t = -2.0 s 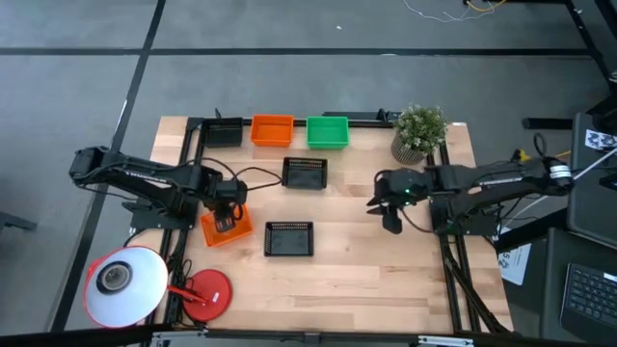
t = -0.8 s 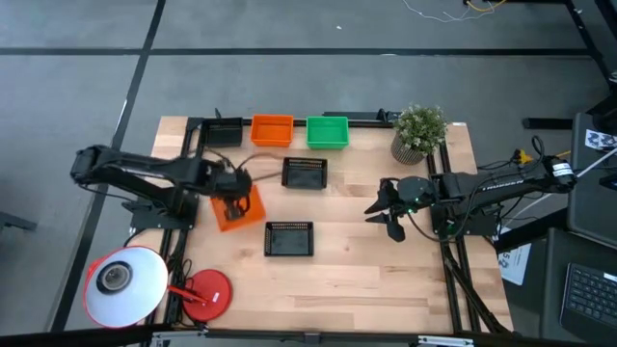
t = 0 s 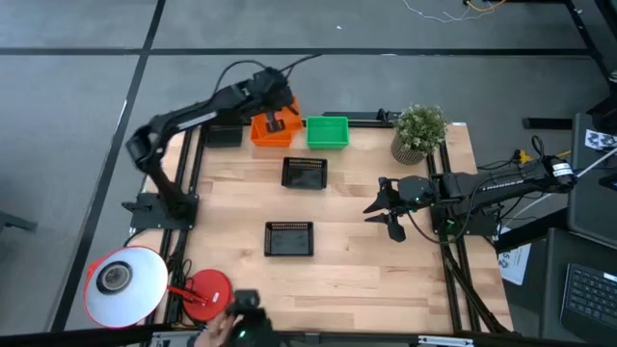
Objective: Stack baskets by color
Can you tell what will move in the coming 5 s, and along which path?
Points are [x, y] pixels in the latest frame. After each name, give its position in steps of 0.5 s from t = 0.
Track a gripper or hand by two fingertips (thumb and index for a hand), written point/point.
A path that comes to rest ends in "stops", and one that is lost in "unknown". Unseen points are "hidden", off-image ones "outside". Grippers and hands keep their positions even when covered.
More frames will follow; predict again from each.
orange basket: [277, 117] [271, 125] [270, 130] [270, 134] stops
black basket: [305, 173] [305, 173] [305, 173] [305, 173] [305, 173] [305, 173] [305, 173] [304, 172] [294, 167] [257, 146] [227, 130]
human hand: [235, 317]/[227, 311] [237, 300]/[231, 293] [238, 301]/[233, 293] [239, 302]/[235, 294] outside outside outside outside outside outside outside
robot's left gripper: [279, 98]/[279, 99] [277, 104]/[277, 104] [274, 112]/[274, 112] [276, 114]/[275, 119] [300, 145]/[300, 150] [310, 180]/[309, 185] [309, 183]/[308, 188] [307, 187]/[306, 192] [296, 177]/[296, 177] [233, 145]/[233, 145] [225, 135]/[225, 135]

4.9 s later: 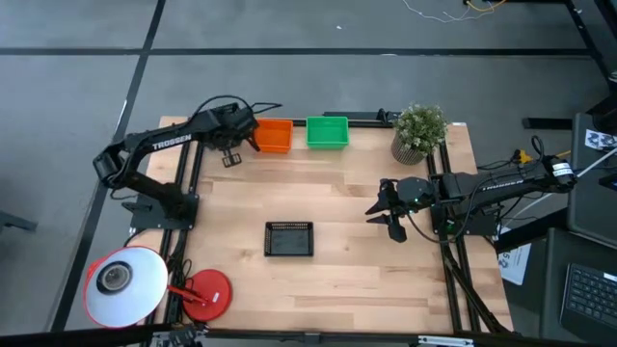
robot's left gripper: [226, 138]/[226, 138] [219, 134]/[219, 134] [222, 131]/[222, 135] [222, 129]/[222, 135] [224, 126]/[225, 133] [219, 121]/[221, 127] [220, 121]/[222, 126] [289, 175]/[290, 181] [292, 210]/[292, 219] [293, 217]/[292, 226] [289, 224]/[289, 224]

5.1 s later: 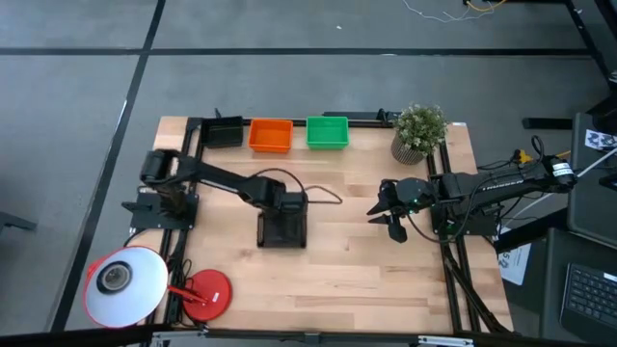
black basket: [282, 229] [255, 149] [240, 140] [225, 131] stops
robot's left gripper: [284, 218]/[284, 218] [249, 134]/[249, 134] [218, 115]/[218, 115] [215, 117]/[215, 117] [211, 115]/[212, 116] [215, 109]/[217, 115] [223, 140]/[226, 145] [224, 169]/[228, 174] [248, 188]/[251, 193] [257, 196]/[258, 201] [252, 200]/[252, 205]
robot's right gripper: [369, 222]/[368, 215] [368, 222]/[368, 215] [369, 222]/[367, 215] [369, 222]/[367, 215] [369, 222]/[368, 215] [369, 222]/[368, 215] [370, 225]/[369, 219] [370, 225]/[369, 218] [379, 234]/[376, 227] [381, 226]/[378, 219] [384, 220]/[381, 212]

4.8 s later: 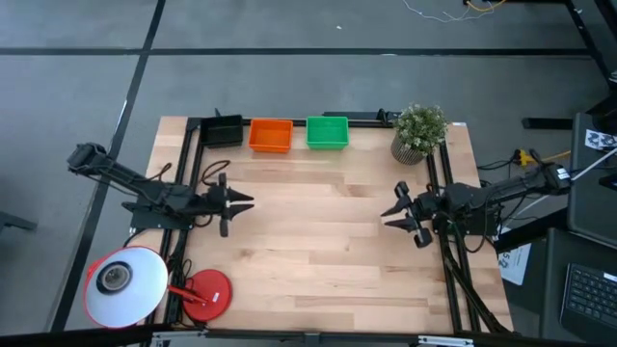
robot's right gripper: [385, 224]/[382, 216] [385, 216]/[383, 208] [390, 211]/[388, 204] stops

